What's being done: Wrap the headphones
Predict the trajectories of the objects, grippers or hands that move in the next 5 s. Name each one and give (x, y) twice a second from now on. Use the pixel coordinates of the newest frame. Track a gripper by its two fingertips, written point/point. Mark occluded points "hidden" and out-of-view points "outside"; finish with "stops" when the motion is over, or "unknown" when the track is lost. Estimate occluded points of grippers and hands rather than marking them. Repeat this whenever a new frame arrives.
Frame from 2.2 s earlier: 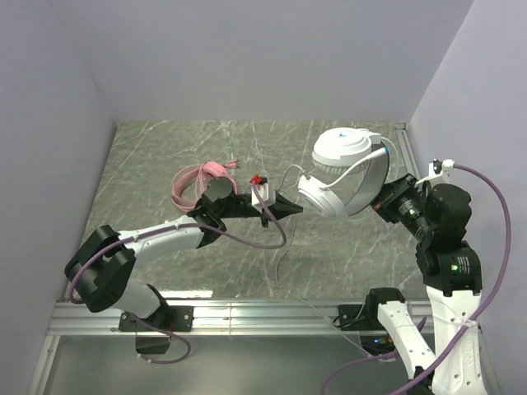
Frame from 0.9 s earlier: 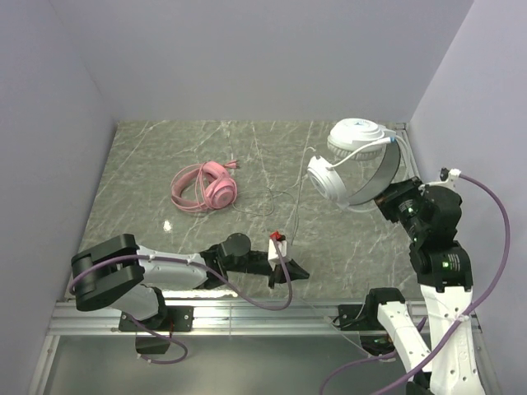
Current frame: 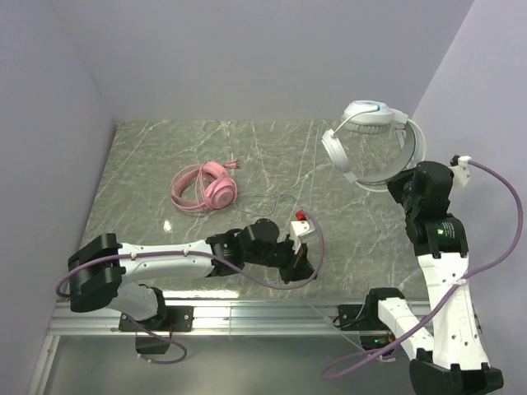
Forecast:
white headphones with cable: (372, 143) (367, 142) (360, 140) (348, 139) (351, 138) (348, 140) (327, 158) (311, 177) (296, 205) (288, 228) (284, 232)
left gripper: (317, 275)/(315, 277) (313, 267)/(311, 269) (307, 259)/(305, 260) (326, 249)/(324, 251) (328, 265)/(326, 266) (314, 270)/(311, 272) (314, 227)/(311, 229) (295, 200)/(291, 202) (275, 201)/(272, 203) (271, 202)/(268, 203) (280, 197)/(277, 199)
right gripper: (387, 176)/(390, 182) (383, 175)/(386, 180) (379, 174)/(381, 179) (368, 173)/(371, 178) (371, 169)/(375, 174) (368, 168)/(371, 174) (350, 180)/(352, 185) (333, 193)/(337, 196) (324, 213)/(328, 217) (319, 227)/(323, 230) (316, 229)/(321, 231)

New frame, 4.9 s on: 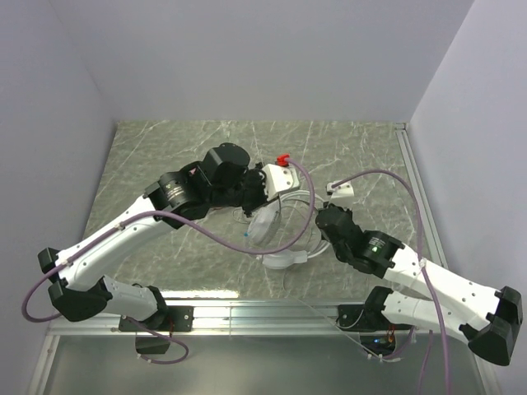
white headphones with cable: (286, 230) (276, 240) (271, 239) (271, 229) (274, 217) (288, 199) (301, 180) (309, 156) (314, 142) (311, 142) (315, 147)
left gripper: (279, 198)/(277, 200) (282, 190)/(280, 193) (270, 171)/(268, 174) (278, 175)/(276, 178) (284, 181)/(283, 183) (286, 194)/(285, 196) (290, 206)/(289, 209) (299, 214)/(298, 216) (300, 218)/(299, 220) (296, 221)/(295, 224) (293, 225)/(292, 228)
right gripper: (318, 228)/(323, 230) (311, 233)/(315, 235) (312, 231)/(317, 234) (312, 227)/(317, 231) (313, 222)/(318, 226) (322, 210)/(325, 215) (329, 197)/(332, 203) (333, 181)/(335, 187) (336, 170)/(339, 175) stops

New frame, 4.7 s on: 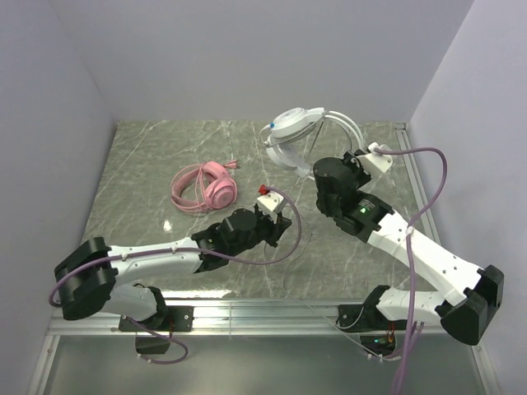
white headphones with cable: (310, 142) (318, 149) (320, 138) (322, 142) (322, 152) (314, 167) (303, 170) (308, 158) (308, 146) (312, 135) (322, 120)
left gripper: (292, 221)/(291, 223) (293, 228)/(292, 230) (307, 241)/(306, 243) (316, 249)/(316, 251) (313, 239)/(311, 242) (300, 229)/(298, 232) (291, 218)/(290, 220) (294, 242)/(292, 244) (308, 257)/(306, 260) (319, 273)/(318, 275) (327, 293)/(325, 295)
right gripper: (333, 168)/(337, 173) (338, 172)/(342, 177) (341, 165)/(344, 170) (342, 165)/(346, 170) (342, 174)/(345, 179) (334, 186)/(337, 191) (324, 188)/(328, 193) (329, 175)/(333, 180) (332, 162)/(336, 166) (338, 153)/(342, 157) (346, 142)/(350, 147)

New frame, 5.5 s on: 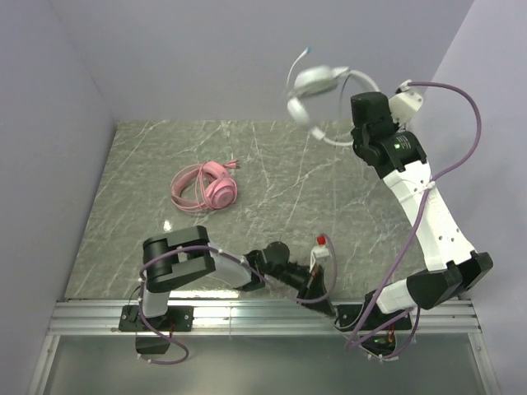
white headphones with cable: (333, 103) (340, 87) (343, 103) (340, 131) (316, 158) (300, 191) (283, 225) (277, 223) (269, 207) (265, 174) (282, 131)
left gripper: (336, 314)/(333, 317) (329, 314)/(327, 316) (328, 311)/(325, 314) (297, 214)/(296, 217) (284, 164)/(282, 167) (267, 144)/(265, 147) (267, 136)/(265, 138) (268, 146)/(267, 149) (277, 164)/(276, 167) (287, 185)/(286, 188) (298, 215)/(297, 217)
right gripper: (356, 130)/(359, 135) (360, 115)/(363, 120) (358, 132)/(361, 137) (354, 159)/(357, 164) (334, 178)/(338, 183) (324, 205)/(328, 209) (315, 227)/(319, 230) (314, 219)/(319, 221) (313, 199)/(318, 201) (312, 169)/(317, 172) (328, 146)/(332, 150)

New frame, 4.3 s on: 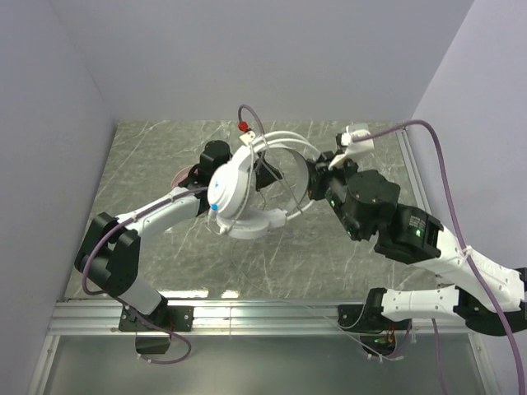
white headphones with cable: (259, 188) (276, 145) (294, 106) (297, 108) (293, 142) (288, 177) (282, 203) (282, 211) (282, 216) (282, 221) (275, 236)
left gripper: (283, 175)/(282, 178) (294, 205)/(294, 207) (301, 236)/(301, 238) (295, 242)/(294, 245) (285, 213)/(284, 216) (273, 189)/(272, 192) (263, 186)/(261, 189) (258, 189)/(256, 191) (253, 182)/(251, 185) (249, 176)/(247, 179) (250, 173)/(249, 175)
right gripper: (307, 177)/(312, 179) (322, 153)/(327, 157) (333, 130)/(337, 135) (325, 134)/(329, 138) (317, 160)/(321, 163) (312, 188)/(316, 191) (304, 207)/(309, 209) (302, 212)/(307, 214) (305, 216)/(309, 218) (308, 219)/(313, 222) (307, 224)/(312, 226)

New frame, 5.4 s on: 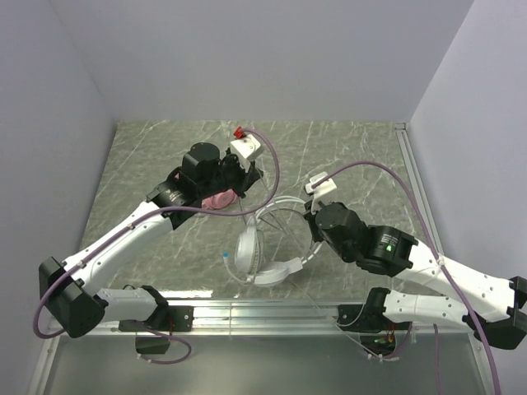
white headphones with cable: (273, 244) (282, 238) (288, 232) (291, 229) (289, 220) (282, 194) (276, 161) (273, 124) (279, 125) (285, 128) (291, 135)
left gripper: (263, 173)/(263, 175) (274, 178)/(273, 180) (279, 185)/(278, 187) (277, 194)/(277, 196) (280, 202)/(279, 205) (283, 211)/(282, 214) (293, 227)/(292, 229) (303, 245)/(303, 247) (295, 240)/(294, 243) (286, 233)/(285, 236) (278, 220)/(277, 223)
right gripper: (310, 225)/(315, 225) (319, 216)/(324, 217) (325, 210)/(330, 210) (326, 205)/(331, 205) (324, 191)/(329, 191) (319, 170)/(323, 170) (318, 153)/(323, 154) (318, 136)/(323, 138) (317, 139)/(322, 142) (316, 144)/(320, 147) (314, 150)/(318, 153)

